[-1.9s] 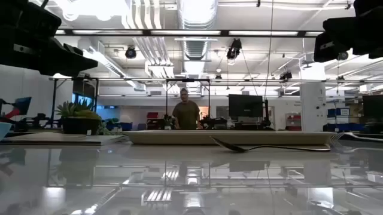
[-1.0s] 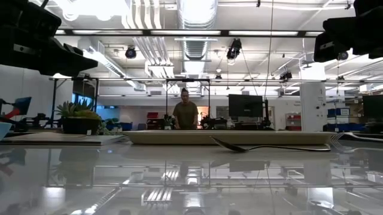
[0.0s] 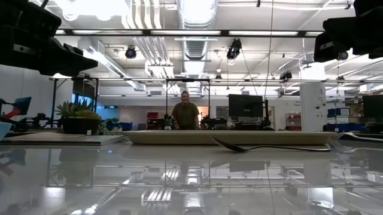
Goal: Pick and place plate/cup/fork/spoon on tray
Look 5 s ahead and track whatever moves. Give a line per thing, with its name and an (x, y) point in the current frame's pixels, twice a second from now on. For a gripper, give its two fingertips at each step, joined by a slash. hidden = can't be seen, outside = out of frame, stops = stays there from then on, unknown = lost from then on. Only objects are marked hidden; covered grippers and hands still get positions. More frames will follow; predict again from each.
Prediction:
blue plate: (2, 130) (2, 130) (2, 130) (2, 130) (2, 130) (2, 130) (2, 130) (2, 130) (2, 130) (2, 130) (5, 121)
robot's left gripper: (96, 68)/(96, 68) (96, 68)/(96, 68) (97, 67)/(96, 67) (96, 2)/(96, 2) outside (53, 38)/(53, 38) outside outside outside outside outside
robot's right gripper: (328, 28)/(328, 28) (328, 28)/(328, 28) (322, 28)/(322, 29) (322, 12)/(321, 13) (306, 6)/(306, 6) outside/(307, 0) (306, 3)/(306, 3) (305, 5)/(305, 5) (304, 10)/(304, 10) stops

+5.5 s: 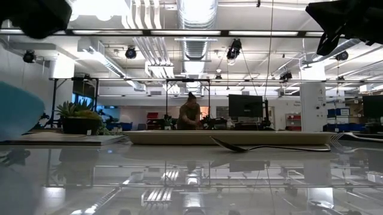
blue plate: (8, 111) (56, 71) (141, 45) (191, 53) (182, 103) (183, 117) (186, 122) (189, 127) (190, 129) (187, 129) (185, 129)
robot's left gripper: outside outside outside (194, 27)/(194, 27) (185, 93)/(185, 93) (196, 98)/(196, 98) (193, 105)/(194, 105) (190, 106)/(193, 106) (183, 132)/(183, 132) (178, 119)/(178, 119) (201, 47)/(201, 47)
robot's right gripper: (304, 11)/(303, 11) (304, 11)/(303, 11) (303, 12)/(303, 12) (303, 14)/(303, 15) (303, 14)/(303, 14) (303, 14)/(303, 14) (303, 15)/(302, 15) (303, 15)/(302, 16) (302, 16)/(302, 17) (302, 16)/(302, 17) outside

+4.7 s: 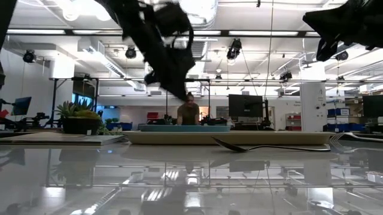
purple cup: hidden hidden hidden hidden hidden hidden hidden hidden hidden (305, 40) (263, 64)
robot's left gripper: (183, 98)/(183, 98) (202, 22)/(202, 22) (179, 7)/(179, 7) outside outside outside outside outside outside outside outside
robot's right gripper: (302, 20)/(302, 21) outside outside outside outside outside outside outside outside outside (245, 41)/(245, 41)

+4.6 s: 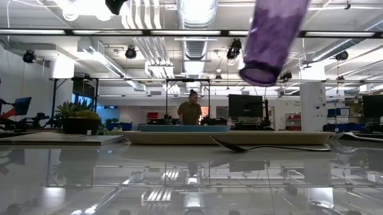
purple cup: (274, 35) (260, 72) (245, 109) (241, 110) stops
metal spoon: (267, 146) (267, 146) (267, 146) (267, 146) (267, 146) (267, 146) (267, 146) (267, 146) (267, 146) (268, 144) (263, 115)
robot's right gripper: outside (244, 52)/(244, 52) (239, 89)/(239, 89) (236, 90)/(236, 90) (235, 89)/(237, 89) (227, 62)/(230, 64) (224, 37)/(223, 42) (261, 101)/(256, 104) (258, 139)/(252, 139) (258, 153)/(257, 153) (241, 106)/(240, 106)

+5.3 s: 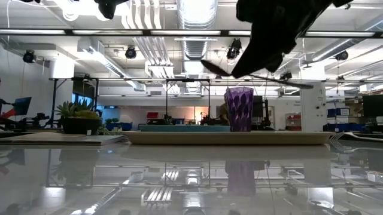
metal spoon: (253, 76) (288, 92) (281, 114) (278, 126) (275, 131) hidden hidden hidden hidden hidden hidden
robot's right gripper: (235, 72)/(235, 72) (272, 96)/(273, 96) (272, 115)/(273, 115) (270, 126)/(271, 126) (268, 133)/(268, 133) (272, 136)/(275, 136) (264, 129)/(270, 129) (264, 135)/(264, 135) (271, 136)/(271, 136) (275, 135)/(275, 135) (266, 118)/(266, 118)

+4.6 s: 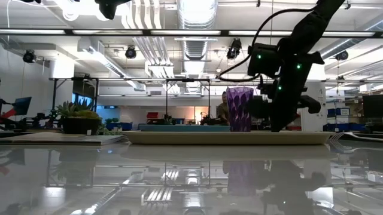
metal fork: (363, 137) (363, 137) (363, 137) (363, 137) (363, 137) (364, 138) (354, 115) (298, 75) (269, 54) (248, 38) (228, 23)
robot's right gripper: (274, 133)/(274, 133) (268, 113)/(268, 113) (340, 116)/(341, 116) (355, 128)/(355, 128) (353, 139)/(362, 134) (355, 142)/(359, 140) (343, 120)/(343, 120) (276, 74)/(276, 74) (231, 11)/(231, 11) outside outside

